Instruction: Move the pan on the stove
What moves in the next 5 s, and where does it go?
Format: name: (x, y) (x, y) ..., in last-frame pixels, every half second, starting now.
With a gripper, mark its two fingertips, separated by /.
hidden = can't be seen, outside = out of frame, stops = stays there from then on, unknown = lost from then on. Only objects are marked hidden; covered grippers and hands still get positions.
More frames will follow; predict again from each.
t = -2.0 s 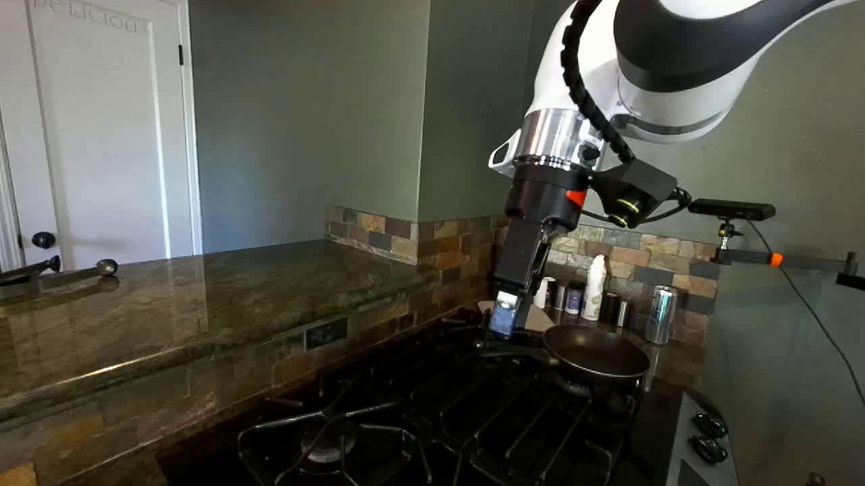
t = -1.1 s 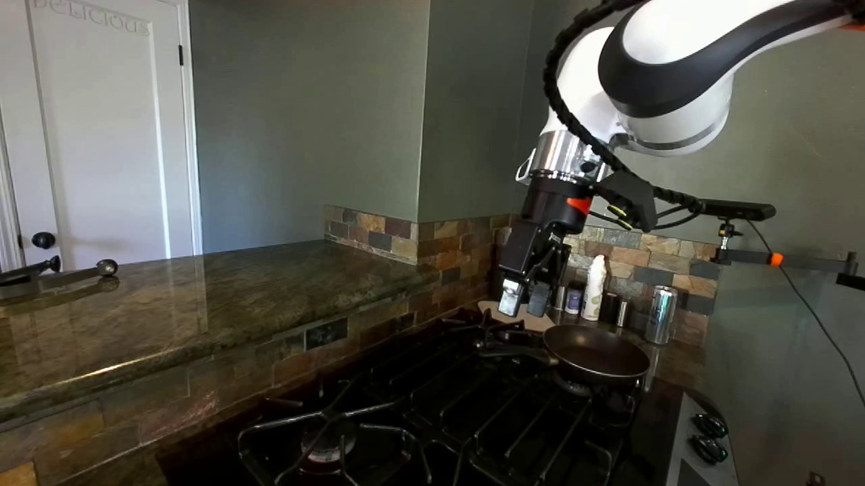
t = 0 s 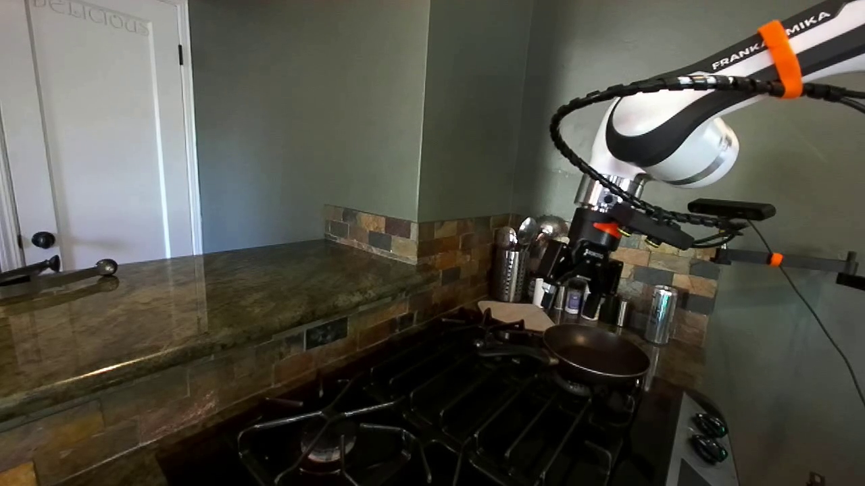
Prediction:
gripper: (587, 318)/(549, 311) (611, 324)/(571, 314) (623, 337)/(589, 328) (634, 336)/(604, 331) (653, 347)/(623, 344) (655, 357)/(624, 354) (651, 358)/(618, 356) (639, 365)/(622, 364) (637, 365)/(622, 364) (629, 360)/(623, 359) (625, 357)/(620, 356)

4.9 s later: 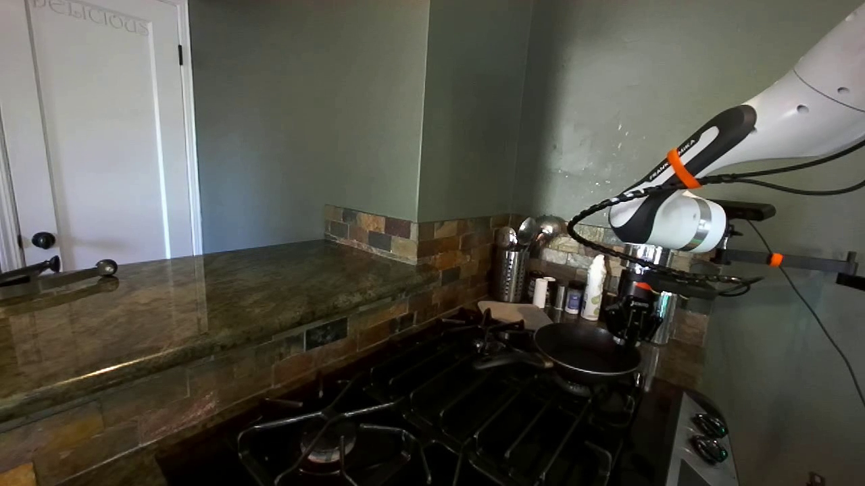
black frying pan: (576, 352) (556, 357) (536, 364) (531, 371) (526, 383) (518, 396) (515, 401) (511, 418) (510, 442) (500, 454) (488, 464)
gripper: (627, 357)/(621, 356) (607, 361)/(602, 360) (589, 367)/(584, 367) (584, 372)/(579, 372) (580, 381)/(576, 381) (574, 388)/(570, 388) (571, 391)/(567, 392) (566, 399)/(563, 400) (562, 421)/(559, 422) (548, 428)/(545, 430) (535, 434)/(533, 436)

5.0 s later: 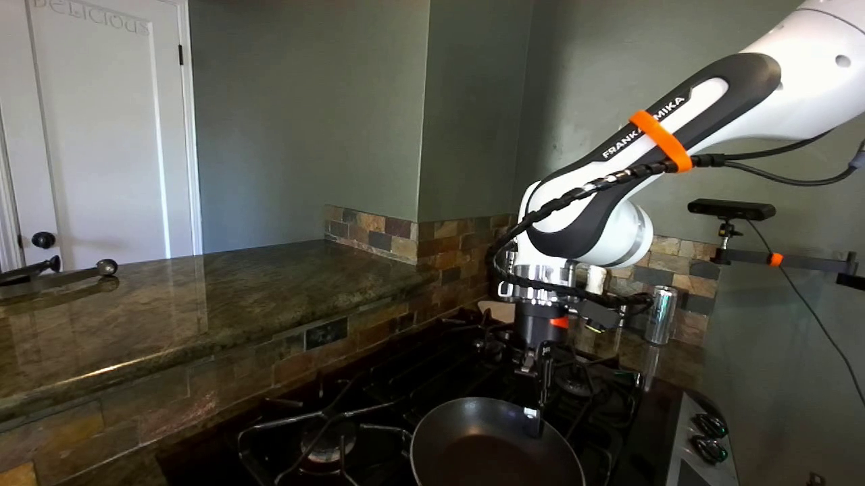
black frying pan: (488, 464) (484, 470) (484, 475) (478, 477) (472, 479) (469, 481) (469, 481) (469, 481) (466, 482) stops
gripper: (535, 434)/(533, 436) (529, 441)/(527, 444) (530, 447)/(528, 451) (522, 445)/(521, 449) (507, 444)/(506, 448) (506, 445)/(504, 448) (506, 445)/(504, 449) (506, 445)/(504, 448) (503, 450)/(501, 453) (492, 458)/(490, 461) (488, 447)/(475, 461)

